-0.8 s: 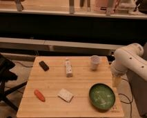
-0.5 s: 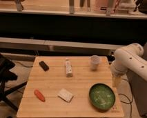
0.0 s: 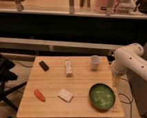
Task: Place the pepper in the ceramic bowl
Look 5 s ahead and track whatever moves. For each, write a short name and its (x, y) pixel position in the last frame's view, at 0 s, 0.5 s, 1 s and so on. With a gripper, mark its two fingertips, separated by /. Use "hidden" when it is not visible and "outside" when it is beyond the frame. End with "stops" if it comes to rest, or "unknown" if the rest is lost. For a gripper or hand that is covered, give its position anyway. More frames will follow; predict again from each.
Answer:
robot's right gripper: (114, 87)/(110, 70) (114, 87)/(110, 70) (114, 87)/(110, 70) (106, 88)/(101, 71) (104, 88)/(97, 72) (99, 90)/(91, 73) (93, 90)/(84, 75) (88, 91)/(78, 76) (84, 91)/(71, 77) (80, 92)/(67, 79) (77, 93)/(64, 80)

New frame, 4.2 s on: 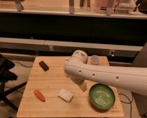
robot's right gripper: (83, 91)/(71, 77) (78, 92)/(66, 79) (73, 93)/(60, 81) (69, 94)/(55, 83) (65, 96)/(51, 85) (62, 98)/(48, 89) (61, 100)/(46, 91) (59, 101)/(45, 92) (58, 101)/(43, 93) (56, 103)/(42, 96) (56, 104)/(42, 97)

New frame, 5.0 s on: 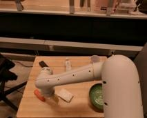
robot's right gripper: (56, 104)/(42, 97) (56, 105)/(41, 98) (56, 106)/(42, 99) (53, 106)/(46, 102) (53, 103)/(51, 102) (54, 102)/(52, 101) (61, 105)/(51, 99) (63, 104)/(52, 97) (62, 102)/(55, 97) (66, 105)/(52, 96) (66, 105)/(52, 96)

